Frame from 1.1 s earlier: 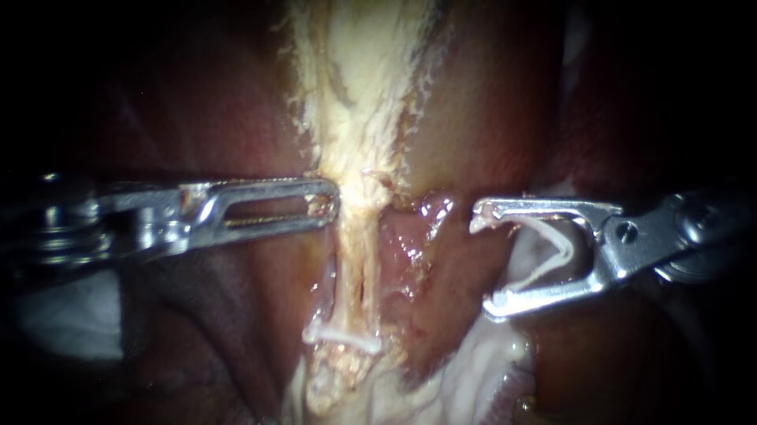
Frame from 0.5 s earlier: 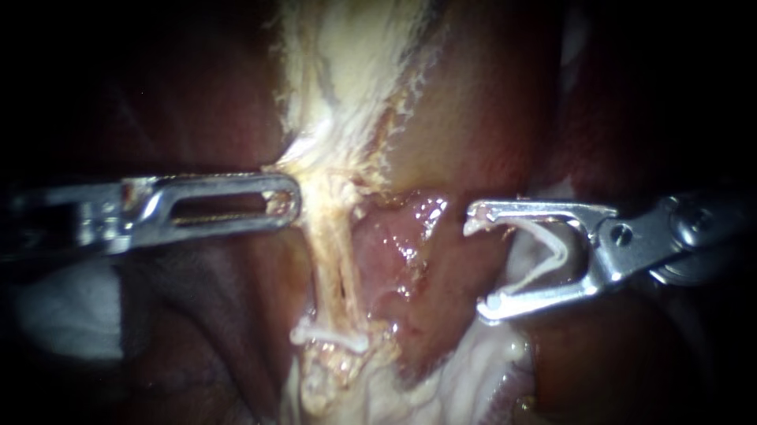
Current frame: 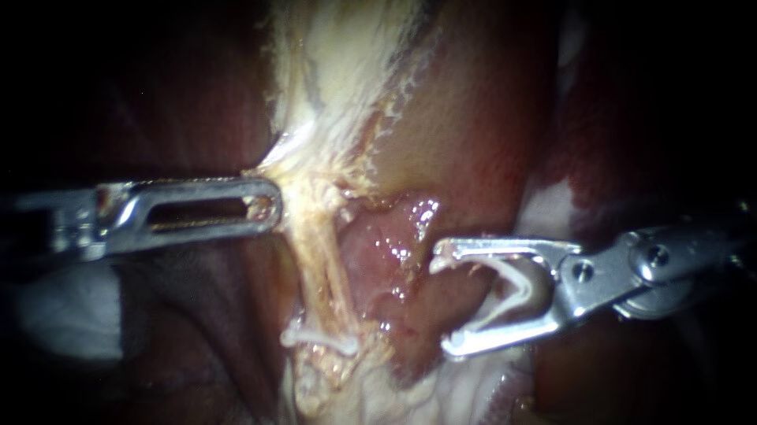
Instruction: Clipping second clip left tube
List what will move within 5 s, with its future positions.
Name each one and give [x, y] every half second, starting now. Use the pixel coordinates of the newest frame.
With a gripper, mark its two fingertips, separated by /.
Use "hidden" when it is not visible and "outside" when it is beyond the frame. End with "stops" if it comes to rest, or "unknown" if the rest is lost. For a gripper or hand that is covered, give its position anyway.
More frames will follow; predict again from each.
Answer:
white surgical clip: [486, 290] [396, 323] [371, 320] [351, 323] [347, 324] [368, 324] [347, 326] [334, 320] [326, 314] [332, 310] [321, 330]
closed white surgical clip: [321, 340] [316, 341] [311, 342] [302, 345] [299, 345] [309, 341] [304, 338] [292, 333] [288, 331] [298, 339] [298, 346]
pale cystic duct tube: [317, 283] [312, 284] [307, 287] [299, 287] [295, 286] [304, 283] [300, 283] [287, 284] [280, 286] [290, 291] [293, 292]
left gripper: [283, 204]/[278, 198] [277, 205]/[272, 199] [276, 210]/[271, 204] [273, 210]/[268, 204] [270, 208]/[265, 202] [266, 204]/[261, 199] [266, 207]/[262, 201] [268, 212]/[263, 207] [269, 219]/[264, 213] stops
right gripper: [433, 253]/[445, 351] [350, 288]/[358, 374] [330, 284]/[337, 367] [311, 288]/[317, 372] [306, 290]/[312, 375] [324, 290]/[331, 377] [304, 292]/[312, 380] [294, 286]/[300, 371] [289, 280]/[292, 361] [304, 274]/[293, 358] [288, 296]/[284, 383]

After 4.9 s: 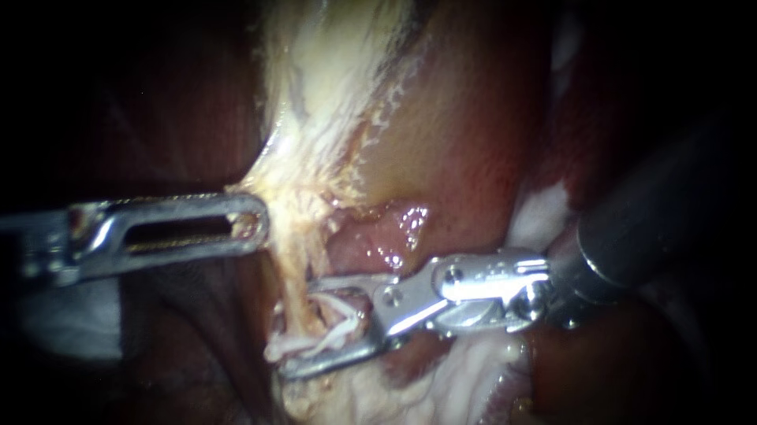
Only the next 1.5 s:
white surgical clip: [321, 323] [310, 344] [294, 342] [295, 336]
right gripper: [292, 289]/[282, 374] [267, 311]/[276, 398] [252, 321]/[257, 376] [255, 329]/[257, 346]

